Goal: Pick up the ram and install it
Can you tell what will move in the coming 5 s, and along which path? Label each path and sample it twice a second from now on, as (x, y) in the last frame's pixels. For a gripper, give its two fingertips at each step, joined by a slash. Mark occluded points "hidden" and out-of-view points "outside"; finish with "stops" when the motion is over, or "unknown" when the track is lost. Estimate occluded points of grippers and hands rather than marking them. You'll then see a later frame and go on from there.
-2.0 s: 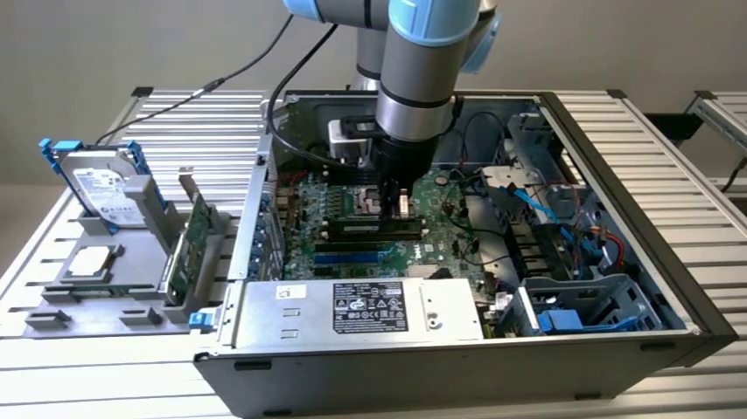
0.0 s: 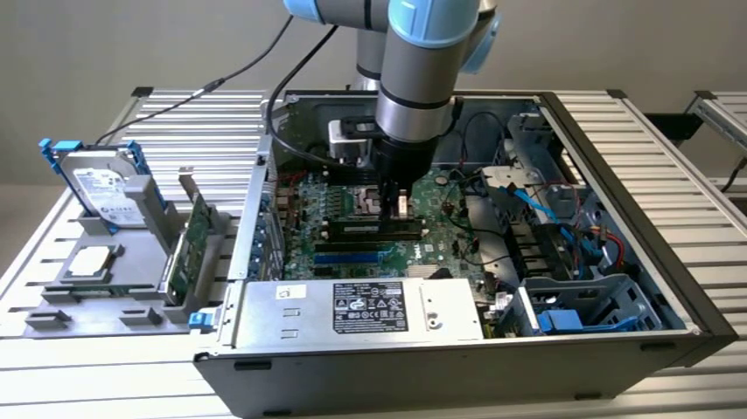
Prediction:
gripper: (385, 227)/(386, 229) (385, 227)/(385, 229) (385, 228)/(385, 230) (385, 228)/(385, 230) (385, 227)/(385, 229) (385, 227)/(385, 229) (385, 228)/(385, 230) (385, 228)/(385, 230) (384, 223)/(386, 235) (382, 217)/(385, 235) (379, 211)/(382, 229)

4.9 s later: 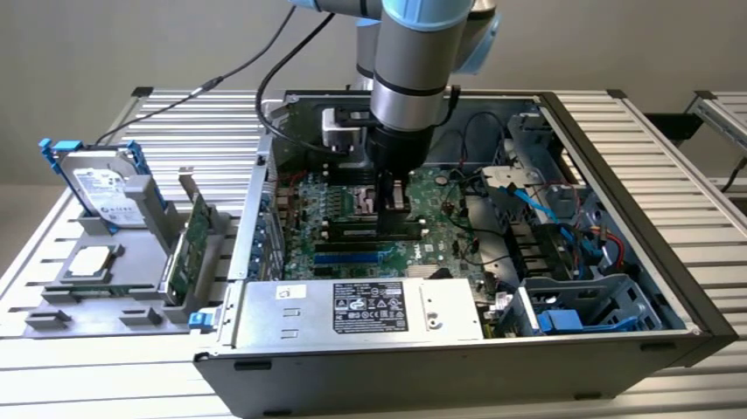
gripper: (380, 212)/(383, 231) (376, 207)/(379, 226) (376, 207)/(379, 224) (377, 214)/(378, 218) (377, 216)/(377, 216) (377, 216)/(377, 216) (377, 216)/(377, 216) (377, 216)/(377, 216) (381, 216)/(381, 216) (380, 219)/(380, 220) (379, 222)/(379, 222)

